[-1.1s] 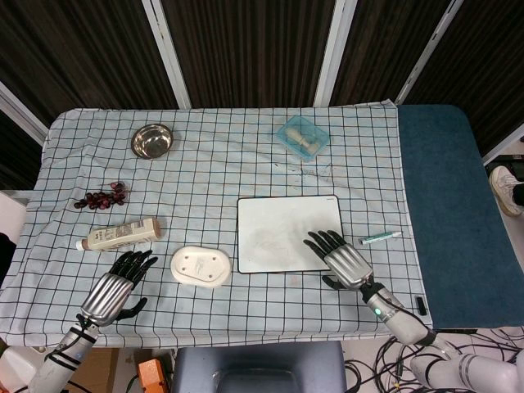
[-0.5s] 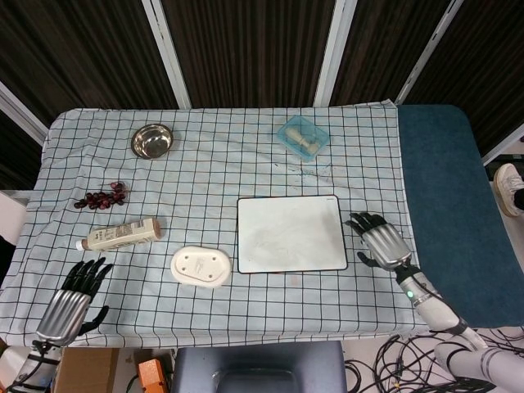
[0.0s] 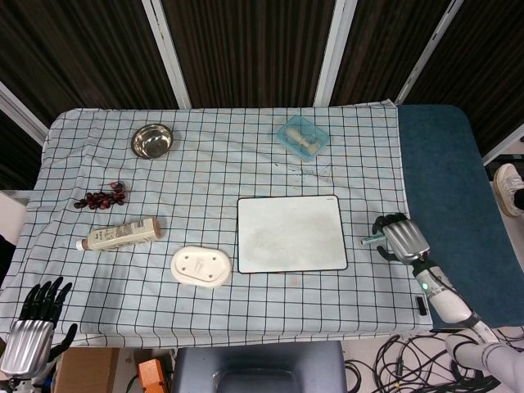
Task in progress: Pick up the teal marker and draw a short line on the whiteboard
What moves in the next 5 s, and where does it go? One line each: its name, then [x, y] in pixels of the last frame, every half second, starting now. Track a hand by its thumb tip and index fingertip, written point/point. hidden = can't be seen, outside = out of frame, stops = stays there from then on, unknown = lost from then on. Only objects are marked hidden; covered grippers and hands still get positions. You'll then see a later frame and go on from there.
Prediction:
teal marker: [382, 237] [382, 237] [384, 237] [384, 238] [385, 239] [384, 241] [379, 238] [356, 221] [312, 223] [309, 226] [314, 226]
right robot hand: [377, 246]/[374, 233] [376, 245]/[374, 235] [375, 243]/[373, 236] [375, 244]/[374, 237] [375, 246]/[374, 237] [373, 246]/[371, 238] [369, 242]/[367, 234] [346, 223]/[346, 215] [302, 223]/[303, 216] [299, 227]/[300, 219] [304, 227]/[305, 219]

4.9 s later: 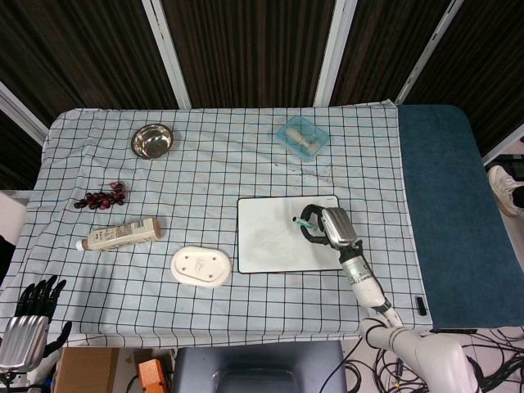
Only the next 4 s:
teal marker: [312, 226] [323, 225] [318, 227] [311, 232] [313, 234] [324, 233] [337, 228] [377, 235] [382, 222]
right robot hand: [302, 227]/[303, 219] [313, 226]/[314, 219] [308, 227]/[310, 219] [300, 233]/[301, 226] [303, 235]/[304, 228] [314, 234]/[315, 227] [327, 229]/[328, 222] [367, 239]/[367, 231] [384, 251]/[373, 215]

